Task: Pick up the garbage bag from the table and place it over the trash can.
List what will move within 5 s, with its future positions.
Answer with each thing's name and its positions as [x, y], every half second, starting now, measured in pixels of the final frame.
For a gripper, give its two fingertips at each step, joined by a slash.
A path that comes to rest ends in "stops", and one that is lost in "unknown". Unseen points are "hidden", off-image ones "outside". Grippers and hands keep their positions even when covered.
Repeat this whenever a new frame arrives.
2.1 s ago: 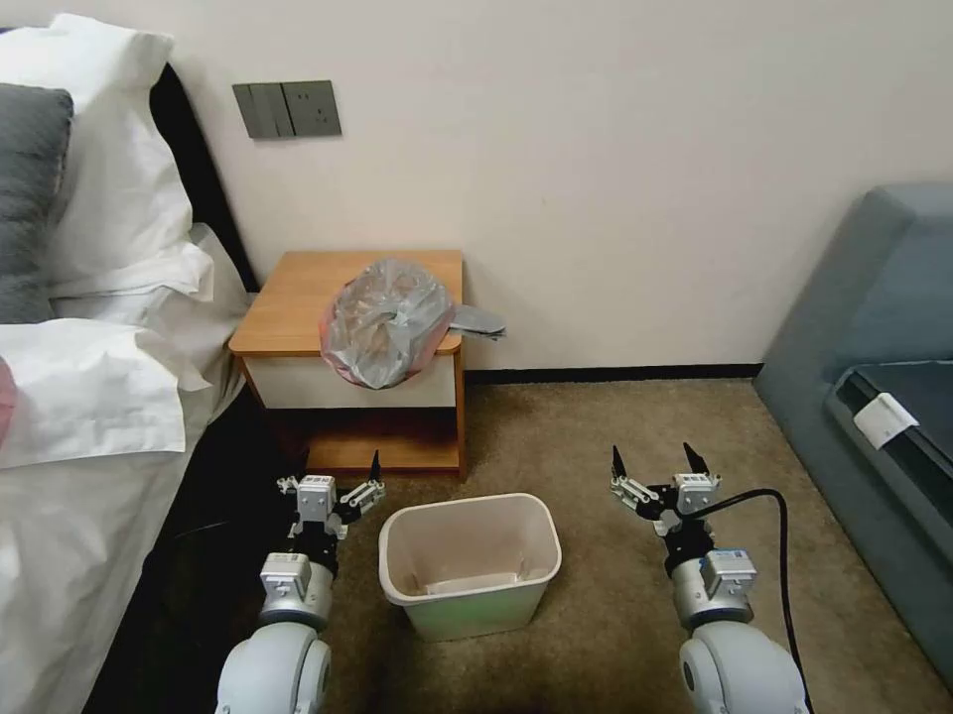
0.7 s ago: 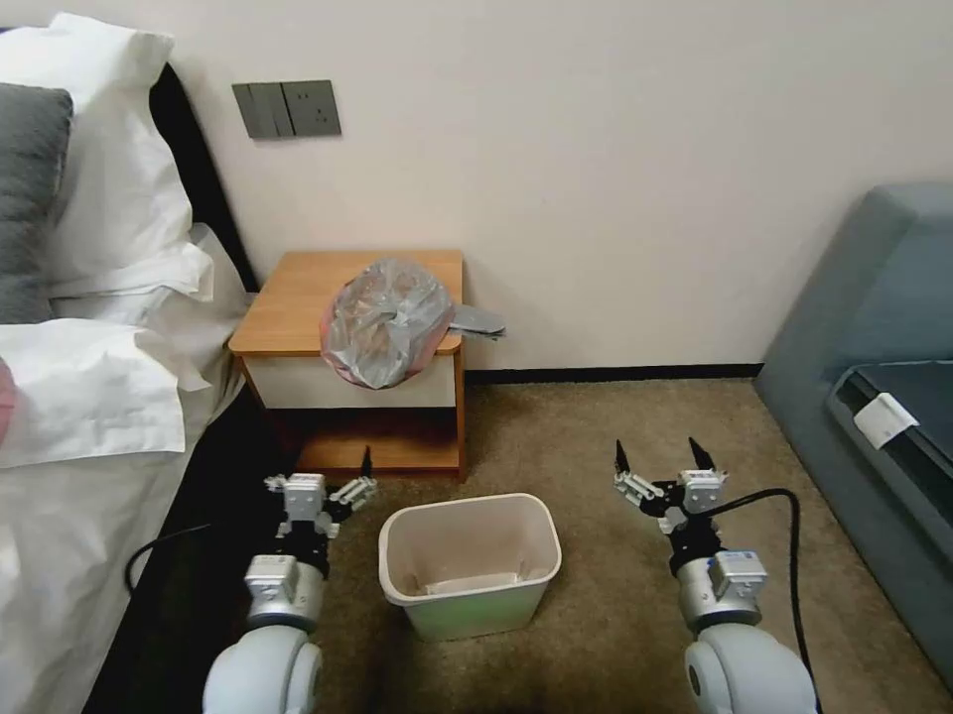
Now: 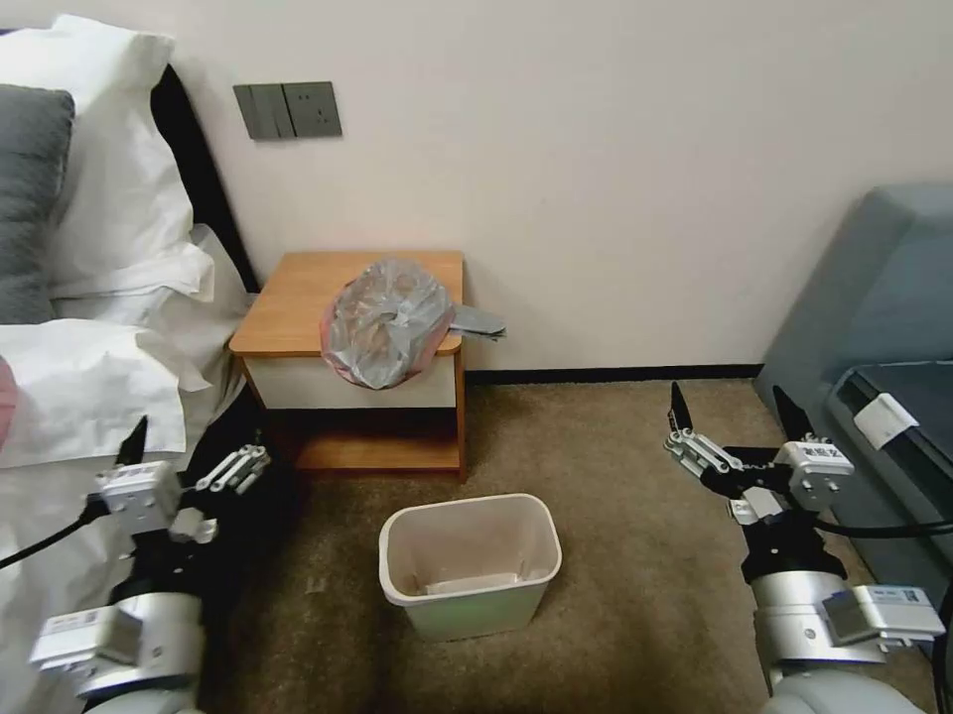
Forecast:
gray plastic garbage bag: [396, 323] [396, 323] [396, 323] [396, 323] [396, 323] [396, 323] [396, 323] [396, 323] [396, 323] [394, 328] [391, 353]
robot's left gripper: [146, 419]/[251, 404] [181, 440]/[277, 434] [201, 447]/[291, 441] [193, 451]/[285, 446] [191, 451]/[284, 444] [190, 454]/[283, 448] [192, 461]/[285, 455] [190, 475]/[285, 470] [195, 474]/[289, 473] [197, 470]/[293, 470] [200, 453]/[297, 457]
robot's right gripper: [774, 393]/[675, 388] [745, 422]/[660, 414] [695, 416]/[629, 403] [666, 410]/[612, 391] [616, 395]/[584, 366] [568, 380]/[546, 344] [545, 358]/[538, 314] [505, 354]/[502, 311] [489, 344]/[487, 312] [481, 323]/[480, 315] [485, 348]/[485, 348]

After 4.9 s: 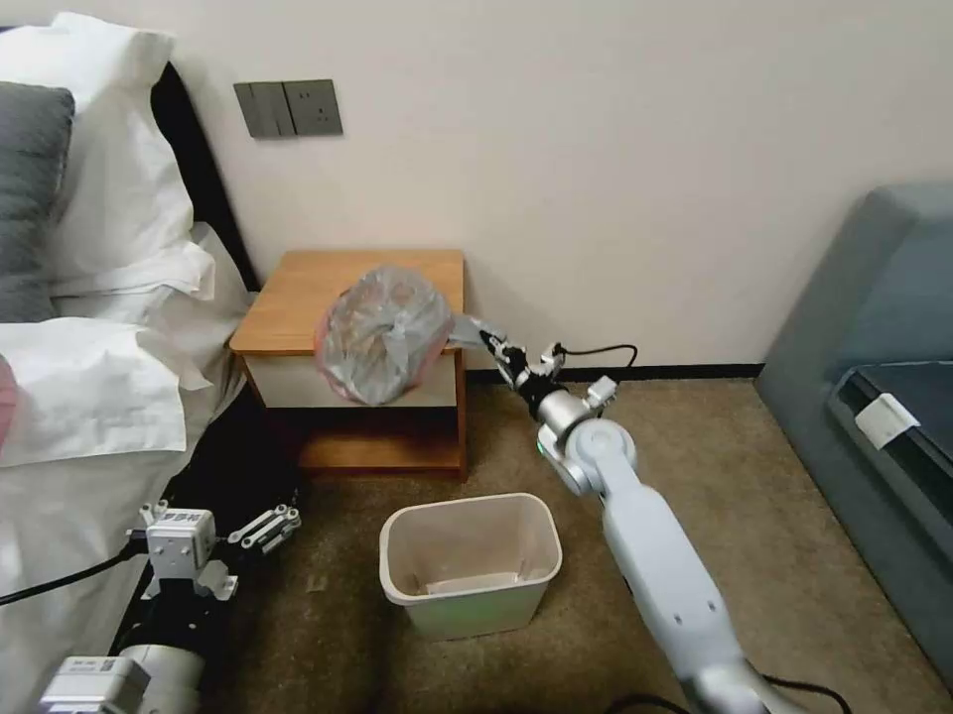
gray plastic garbage bag: [392, 335] [390, 425] [398, 559] [394, 563] [391, 566] [391, 568] [391, 569] [392, 570] [399, 571] [410, 569] [415, 569]
robot's left gripper: [200, 456]/[296, 460] [206, 435]/[302, 440] [199, 423]/[297, 427] [206, 424]/[299, 428] [219, 451]/[305, 450] [310, 472]/[385, 483] [333, 503]/[381, 506] [320, 539]/[369, 536] [336, 543]/[382, 539] [353, 542]/[397, 539] [362, 536]/[400, 532]
robot's right gripper: [482, 338]/[482, 338] [480, 392]/[480, 391] [479, 496]/[478, 496] [512, 520]/[496, 512] [567, 499]/[525, 477] [632, 445]/[580, 421] [632, 455]/[581, 427] [631, 468]/[580, 440] [633, 475]/[583, 446] [636, 482]/[584, 453] [636, 489]/[584, 460]

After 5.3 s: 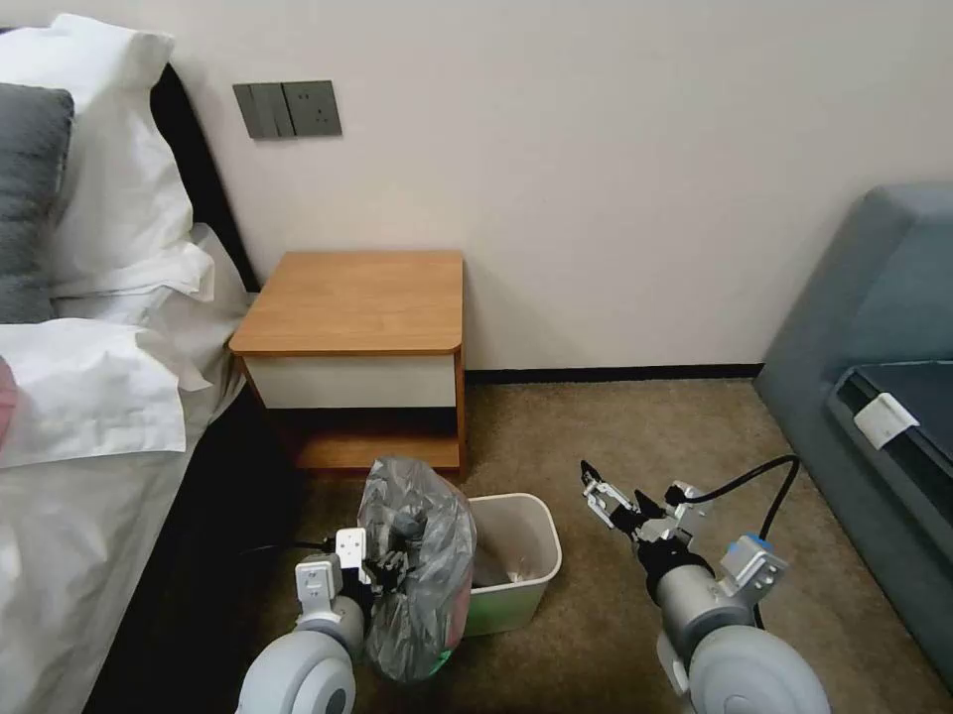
gray plastic garbage bag: [418, 568] [414, 568] [418, 534] [416, 511] [411, 508] [412, 509] [413, 504] [419, 489] [429, 480] [432, 477] [426, 469]
pale plastic trash can: [469, 565] [462, 565] [465, 536] [466, 515] [464, 511] [463, 513] [447, 506] [430, 496] [436, 498] [432, 483] [426, 470]
robot's left gripper: [366, 545]/[404, 540] [379, 544]/[391, 542] [393, 493]/[396, 493] [380, 474]/[383, 474] [377, 473]/[380, 473] [377, 476]/[380, 476] [357, 476]/[360, 476] [338, 478]/[342, 477] [354, 478]/[357, 477] [343, 462]/[346, 461] [335, 459]/[338, 458]
robot's right gripper: [636, 494]/[584, 465] [638, 496]/[586, 466] [621, 441]/[566, 422] [509, 491]/[454, 491] [470, 497]/[425, 499] [450, 493]/[436, 495] [469, 477]/[469, 477] [486, 433]/[486, 433] [529, 422]/[528, 422] [536, 438]/[536, 438] [526, 445]/[525, 445]

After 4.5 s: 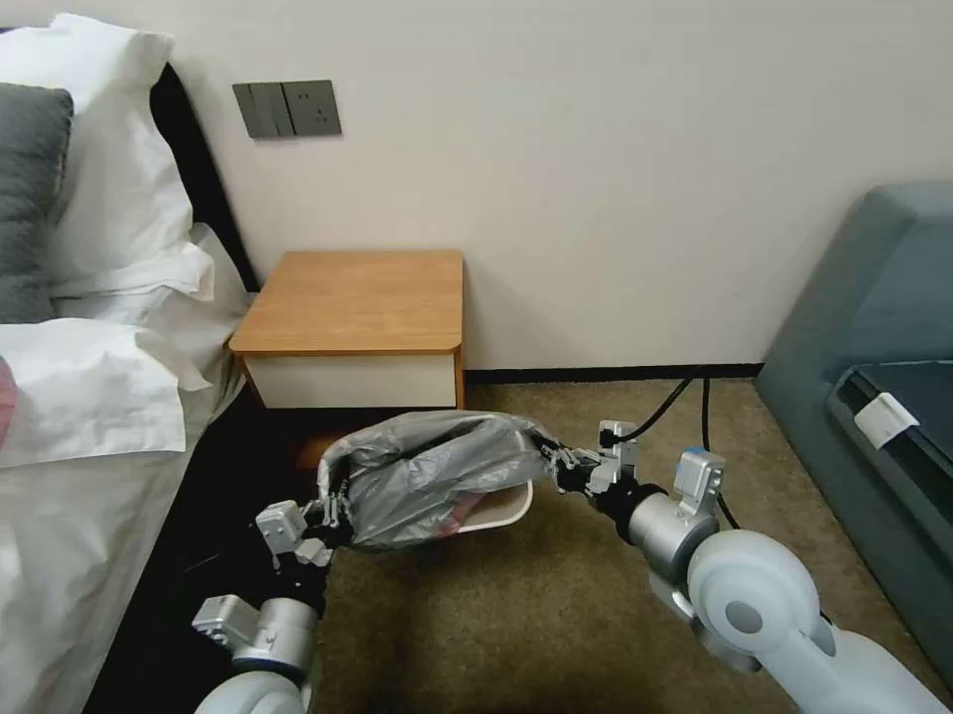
gray plastic garbage bag: [432, 477] [426, 469] [421, 463] [418, 461] [414, 456] stops
pale plastic trash can: [432, 483] [426, 470] [421, 461] [417, 460] [410, 454] stops
robot's left gripper: [343, 462]/[346, 461] [335, 459]/[338, 458] [337, 451]/[339, 450] [334, 447]/[336, 446] [332, 447]/[335, 446] [316, 458]/[318, 456] [329, 461]/[331, 459] stops
robot's right gripper: [536, 438]/[536, 438] [526, 445]/[525, 445] [547, 457]/[522, 455] [576, 483]/[520, 481] [573, 500]/[516, 499] [542, 529]/[506, 527] [526, 460]/[530, 424] [517, 442]/[516, 412] [511, 430]/[510, 423] [512, 435]/[512, 435] [523, 431]/[523, 431]

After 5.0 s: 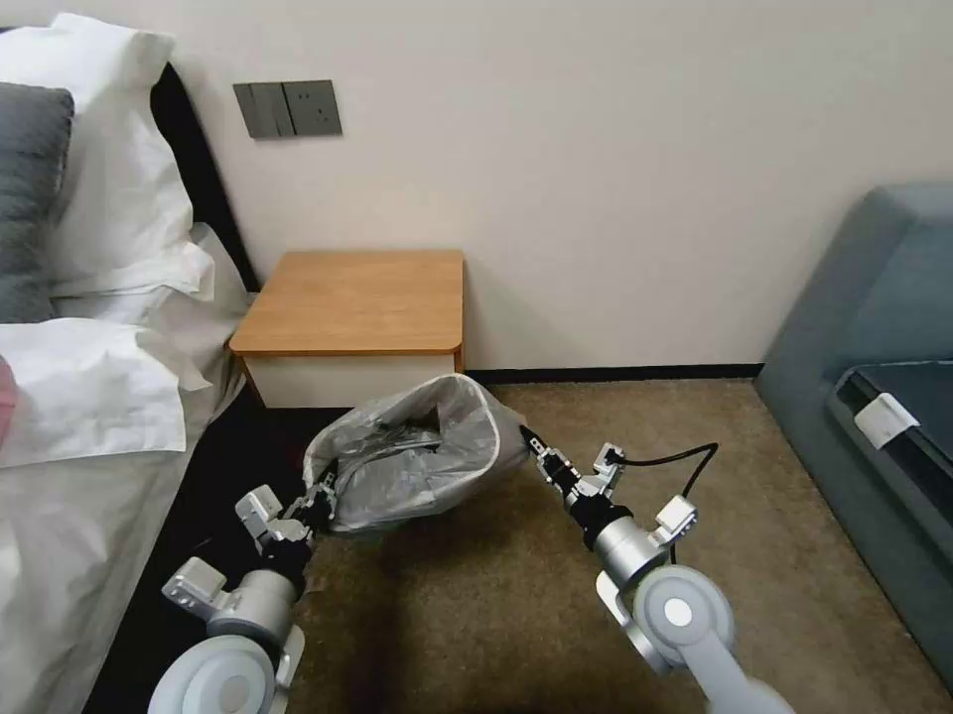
gray plastic garbage bag: [414, 454] [411, 452] [399, 464] [429, 487] [442, 496] [444, 494] [447, 492] [453, 496] [458, 500] [446, 495] [436, 503]
pale plastic trash can: [405, 454] [405, 452] [398, 464] [428, 489] [442, 497] [444, 495] [447, 492] [453, 496] [458, 500] [446, 495] [436, 504]
robot's left gripper: [332, 462]/[334, 461] [333, 461]/[335, 459] [321, 457]/[324, 455] [357, 460]/[360, 460] [366, 459]/[369, 459] [358, 450]/[361, 450] [366, 448]/[370, 448] [375, 447]/[378, 447] [383, 449]/[386, 450] [364, 447]/[368, 447] [355, 465]/[358, 465]
robot's right gripper: [523, 431]/[523, 431] [522, 450]/[519, 449] [588, 442]/[556, 445] [489, 438]/[473, 471] [423, 490]/[423, 490] [411, 487]/[411, 487] [412, 474]/[412, 474] [420, 472]/[420, 473] [424, 474]/[424, 474] [419, 476]/[418, 477] [462, 448]/[460, 450]

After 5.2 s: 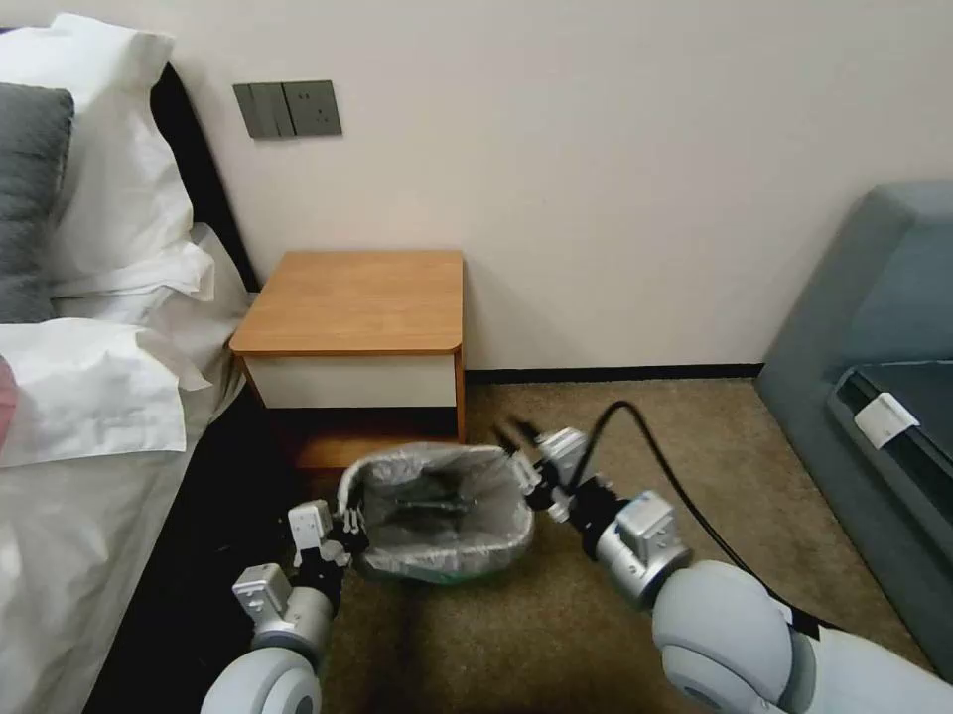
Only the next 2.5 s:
gray plastic garbage bag: [436, 512] [465, 564] [471, 567] [475, 533] stops
pale plastic trash can: [436, 513] [465, 567] [471, 568] [475, 538] stops
robot's left gripper: [361, 494]/[364, 493] [386, 535]/[389, 534] [387, 542]/[405, 538] [361, 527]/[413, 517] [319, 475]/[385, 472] [247, 490]/[324, 488]
robot's right gripper: [524, 410]/[506, 420] [623, 381]/[564, 399] [634, 385]/[560, 406] [620, 398]/[549, 418] [671, 464]/[598, 479] [708, 489]/[630, 501]

